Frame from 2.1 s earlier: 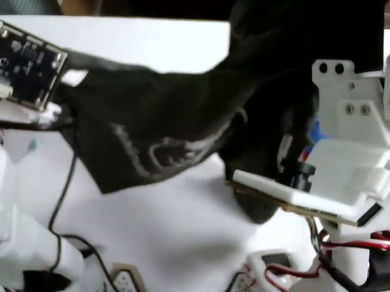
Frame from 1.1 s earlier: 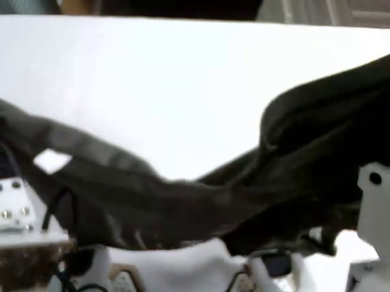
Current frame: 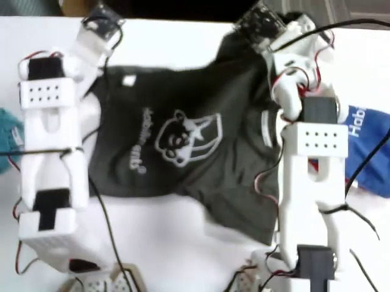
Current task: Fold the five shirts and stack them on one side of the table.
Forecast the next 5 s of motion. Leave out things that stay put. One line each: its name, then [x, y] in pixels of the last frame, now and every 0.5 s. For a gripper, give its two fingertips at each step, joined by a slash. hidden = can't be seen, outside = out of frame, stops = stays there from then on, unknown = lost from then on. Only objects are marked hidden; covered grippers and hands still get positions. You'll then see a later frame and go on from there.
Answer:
dark olive T-shirt: [198, 137] [197, 153] [195, 162] [195, 165] stops
left gripper: [89, 87]/[96, 89] [89, 115]/[96, 117] [92, 145]/[99, 147] [92, 159]/[99, 161] [96, 177]/[103, 179] [94, 182]/[106, 185] [93, 187]/[110, 192] [97, 168]/[114, 172] [101, 150]/[118, 153] [108, 142]/[125, 144] [106, 132]/[123, 134]
right gripper: [285, 58]/[292, 54] [272, 98]/[279, 95] [267, 139]/[274, 136] [264, 170]/[272, 167] [261, 180]/[269, 177] [262, 186]/[270, 182] [263, 192]/[271, 188] [269, 182]/[298, 165] [276, 173]/[324, 143] [273, 147]/[309, 132] [252, 131]/[271, 125]

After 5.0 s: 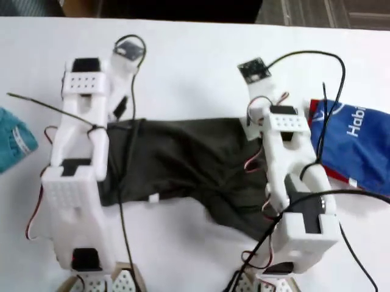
left gripper: [106, 132]/[123, 134] [112, 135]/[125, 137] [88, 128]/[102, 129] [93, 127]/[108, 129] [102, 146]/[117, 149] [101, 172]/[117, 175] [101, 178]/[116, 181] [88, 182]/[104, 186] [77, 186]/[93, 189] [82, 183]/[97, 187] [84, 183]/[100, 187]
right gripper: [252, 131]/[271, 125] [253, 133]/[270, 126] [263, 128]/[278, 123] [262, 119]/[277, 114] [266, 125]/[282, 120] [268, 139]/[285, 135] [257, 169]/[271, 164] [250, 179]/[264, 174] [247, 183]/[261, 177] stops

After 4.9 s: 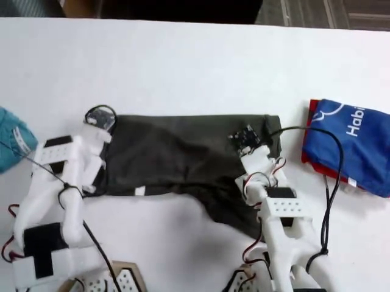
left gripper: [86, 188]/[101, 192] [75, 169]/[90, 172] [76, 155]/[92, 158] [103, 139]/[118, 141] [110, 129]/[124, 130] [110, 125]/[123, 126] stops
right gripper: [246, 183]/[260, 177] [246, 182]/[260, 176] [246, 169]/[261, 163] [248, 144]/[263, 139] [253, 131]/[265, 127] [252, 123]/[263, 119] [242, 131]/[252, 125] [223, 162]/[231, 154] [210, 193]/[215, 184] [210, 194]/[217, 179] [213, 202]/[224, 184]

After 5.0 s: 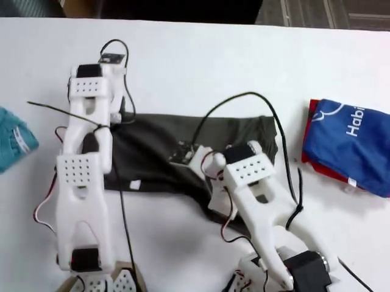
dark olive T-shirt: [186, 164] [186, 165] [186, 165] [186, 164] [184, 158] [181, 150] [178, 146] stops
right gripper: [213, 202]/[224, 184] [210, 213]/[222, 192] [207, 224]/[219, 200] [216, 211]/[221, 204] [211, 184]/[215, 177] [212, 143]/[216, 137] [214, 118]/[219, 112] [220, 119]/[225, 112] [228, 128]/[234, 121] [236, 137]/[243, 130] [250, 120]/[258, 113]

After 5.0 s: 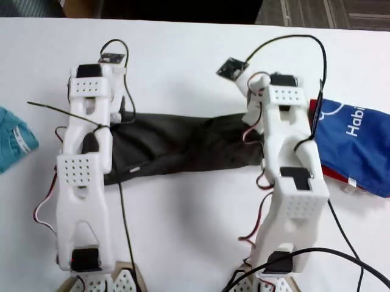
left gripper: [110, 124]/[123, 125] [110, 124]/[123, 125] [110, 124]/[123, 125] [110, 124]/[123, 125] [110, 124]/[123, 125] [107, 126]/[121, 127] [93, 134]/[110, 137] [70, 147]/[90, 149] [72, 147]/[92, 150] [69, 132]/[93, 135] [73, 143]/[101, 147]
right gripper: [250, 120]/[258, 113] [252, 111]/[260, 103] [224, 134]/[232, 127] [237, 153]/[244, 146] [237, 146]/[245, 139] [247, 144]/[255, 138] [240, 148]/[250, 142] [236, 151]/[246, 146] stops

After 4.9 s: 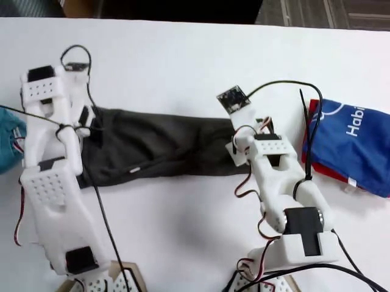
dark olive T-shirt: [177, 147] [177, 147] [175, 147] [156, 148] [143, 147] [150, 146] [174, 145] [193, 144] stops
left gripper: [73, 142]/[100, 146] [75, 146]/[103, 150] [74, 146]/[97, 150] [61, 147]/[75, 148] [58, 142]/[66, 143] [92, 133]/[99, 135] [158, 130]/[165, 134] [212, 129]/[220, 134] [215, 130]/[227, 139] [179, 121]/[192, 128] [132, 109]/[147, 113]
right gripper: [236, 153]/[246, 148] [236, 153]/[246, 148] [236, 153]/[246, 148] [246, 142]/[255, 138] [255, 135]/[264, 132] [267, 134]/[276, 132] [283, 135]/[291, 133] [295, 135]/[303, 135] [295, 135]/[303, 135] [267, 129]/[277, 127] [231, 122]/[244, 116]

